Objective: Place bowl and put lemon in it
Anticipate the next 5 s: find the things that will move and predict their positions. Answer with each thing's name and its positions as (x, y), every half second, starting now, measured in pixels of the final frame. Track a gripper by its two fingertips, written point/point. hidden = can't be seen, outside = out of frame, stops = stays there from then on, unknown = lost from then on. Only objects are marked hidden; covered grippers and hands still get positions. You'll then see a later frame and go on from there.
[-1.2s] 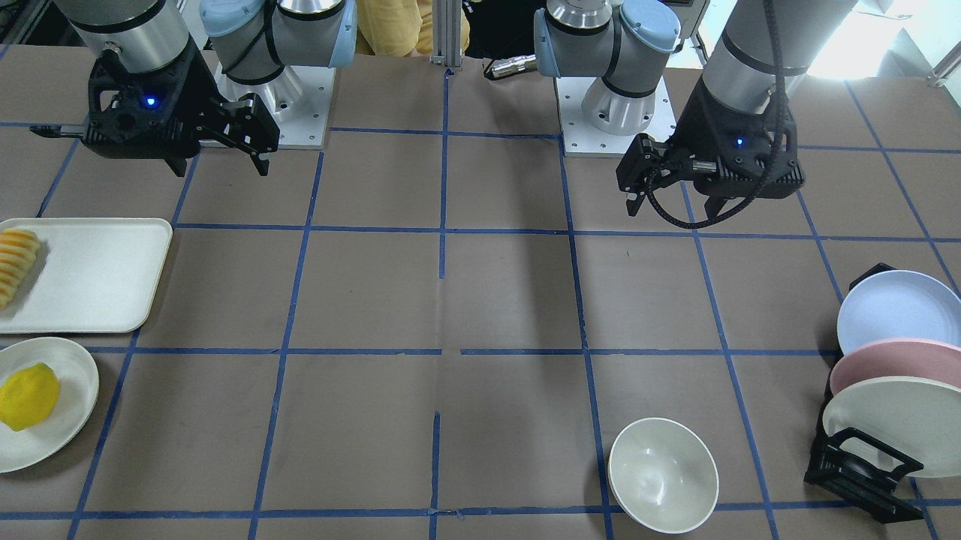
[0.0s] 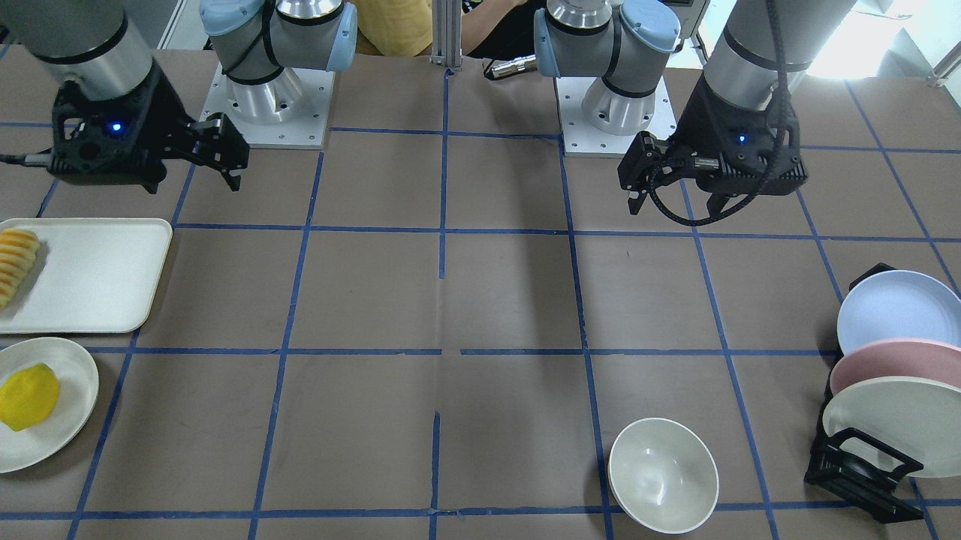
white bowl: (662, 474) (662, 474) (662, 474) (662, 474) (662, 474) (662, 474) (662, 474) (657, 461) (515, 415) (467, 387) (457, 368)
yellow lemon: (27, 396) (27, 396) (27, 396) (27, 396) (27, 396) (22, 398) (17, 400) (9, 393) (17, 385) (78, 370) (155, 354)
robot's left gripper: (705, 213)/(633, 211) (705, 214)/(633, 212) (712, 262)/(640, 259) (736, 381)/(668, 378) (764, 472)/(703, 467) (739, 485)/(687, 480) (709, 477)/(697, 476) (695, 466)/(695, 466) (554, 425)/(554, 425) (495, 364)/(495, 364) (480, 350)/(480, 350)
robot's right gripper: (196, 199)/(122, 200) (119, 223)/(44, 218) (67, 297)/outside (46, 352)/outside (46, 372)/outside (58, 379)/outside (45, 382)/(5, 384) (36, 375)/outside (43, 369)/(0, 367) (114, 338)/(70, 337) (210, 326)/(168, 325)

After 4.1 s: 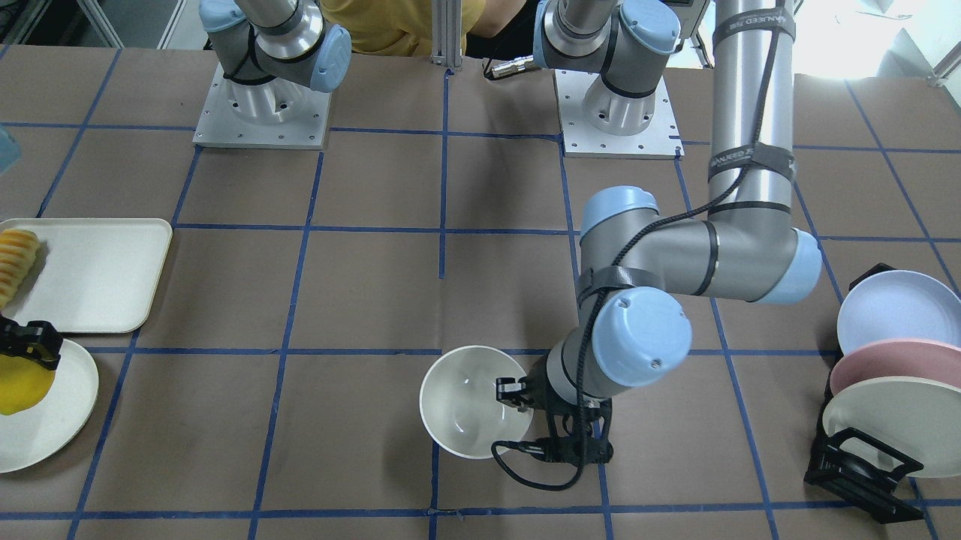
white bowl: (475, 402) (465, 382) (455, 363) (449, 348) stops
yellow lemon: (20, 382) (97, 366) (175, 350) (237, 338) (252, 339) (307, 350) (392, 353) (447, 354) stops
robot's left gripper: (526, 407)/(526, 407) (485, 359)/(485, 359) (487, 350)/(487, 350) (493, 352)/(488, 352) (537, 328)/(484, 327) (638, 264)/(569, 256) (707, 231)/(633, 225) (709, 222)/(635, 217) (710, 220)/(636, 214) (718, 219)/(642, 214) (720, 218)/(644, 214)
robot's right gripper: (53, 363)/(9, 362) (138, 333)/(96, 332) (229, 324)/(187, 322) (264, 319)/(222, 318) (276, 321)/(235, 319) (327, 329)/(287, 328) (432, 340)/(396, 338) (473, 336)/(439, 334) (467, 342)/(431, 339) (464, 343)/(408, 338) (409, 321)/(346, 312)

